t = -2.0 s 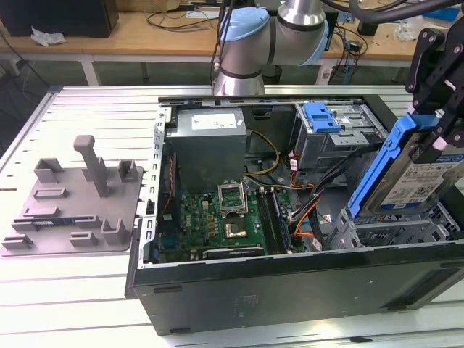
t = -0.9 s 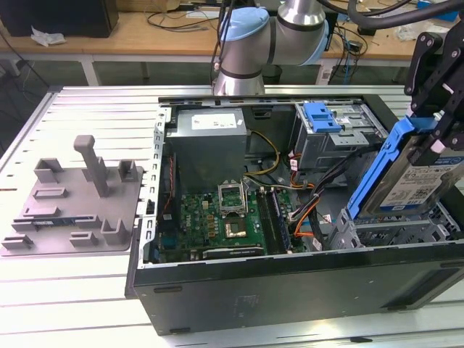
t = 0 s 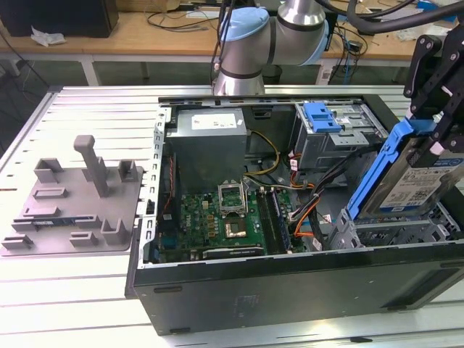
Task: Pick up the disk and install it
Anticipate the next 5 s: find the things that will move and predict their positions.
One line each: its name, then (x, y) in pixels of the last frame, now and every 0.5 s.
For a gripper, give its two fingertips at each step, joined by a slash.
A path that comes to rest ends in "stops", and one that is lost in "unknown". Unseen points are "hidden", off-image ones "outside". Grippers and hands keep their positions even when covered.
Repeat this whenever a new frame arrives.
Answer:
hard disk in blue caddy: (412, 173) (411, 174) (410, 175) (409, 177) (408, 179) (406, 181) (405, 183) (404, 185) (401, 190) (398, 194) (396, 197)
gripper: (403, 148)/(415, 165) (402, 149)/(414, 166) (401, 151)/(413, 168) (400, 152)/(412, 170) (399, 154)/(410, 172) (398, 156)/(409, 174) (397, 159)/(407, 176) (395, 161)/(406, 178) (392, 167)/(402, 184) (388, 172)/(398, 189) (386, 175)/(396, 192)

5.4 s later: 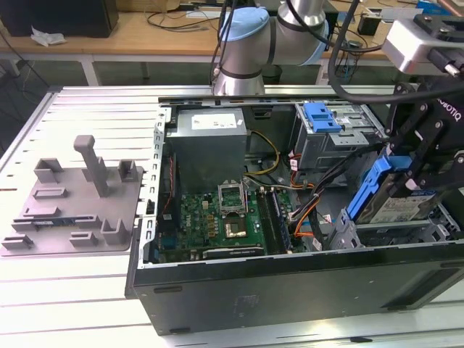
hard disk in blue caddy: (394, 199) (386, 213) (377, 227) (372, 235) stops
gripper: (385, 177)/(395, 194) (383, 180)/(393, 197) (381, 181)/(391, 200) (379, 178)/(393, 204) (379, 178)/(393, 204) (379, 179)/(393, 204) (379, 179)/(393, 204) (373, 168)/(386, 192) (369, 161)/(383, 182) (373, 157)/(390, 173) (383, 153)/(400, 167)

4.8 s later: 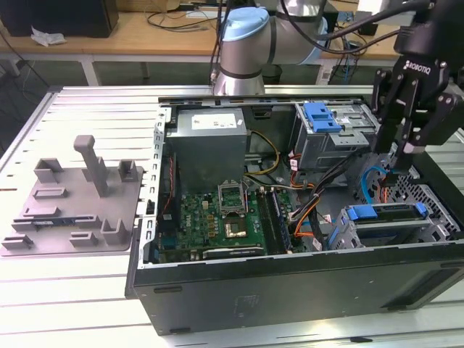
gripper: (380, 154)/(397, 169) (388, 151)/(406, 165) (397, 149)/(415, 162) (399, 149)/(416, 162) (399, 149)/(414, 162) (401, 148)/(415, 161) (404, 146)/(417, 158) (407, 144)/(420, 156) (409, 144)/(420, 156) (404, 141)/(416, 151) (399, 141)/(410, 151)

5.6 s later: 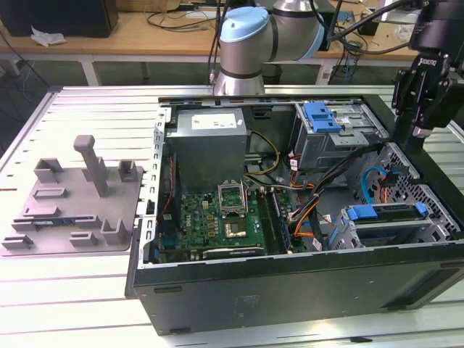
gripper: (396, 145)/(408, 154) (396, 148)/(407, 158) (395, 155)/(402, 161) (396, 157)/(403, 164) (397, 162)/(404, 168) (395, 165)/(402, 172) (394, 166)/(401, 173) (392, 165)/(399, 172) (392, 165)/(399, 172) (393, 166)/(399, 172) (395, 168)/(397, 170)

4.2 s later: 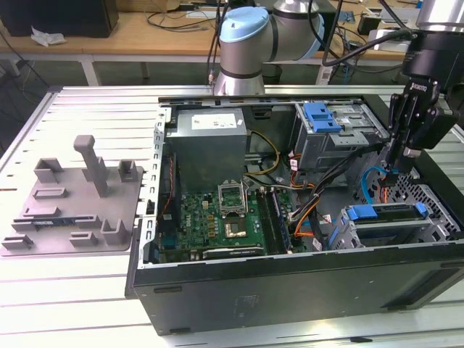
gripper: (392, 165)/(399, 172) (394, 167)/(398, 171) (395, 168)/(397, 170) (395, 168)/(397, 170) (394, 172)/(395, 173) (396, 175)/(397, 177) (398, 176)/(400, 178) (400, 178)/(401, 181) (400, 182)/(402, 184) (400, 187)/(401, 189) (399, 190)/(401, 193)

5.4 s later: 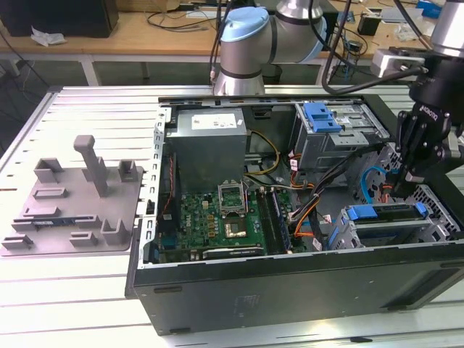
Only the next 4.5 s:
gripper: (398, 189)/(400, 192) (399, 191)/(400, 194) (400, 194)/(402, 197) (402, 196)/(404, 199) (401, 196)/(403, 200) (401, 196)/(403, 200) (402, 198)/(404, 201) (402, 197)/(404, 201) stops

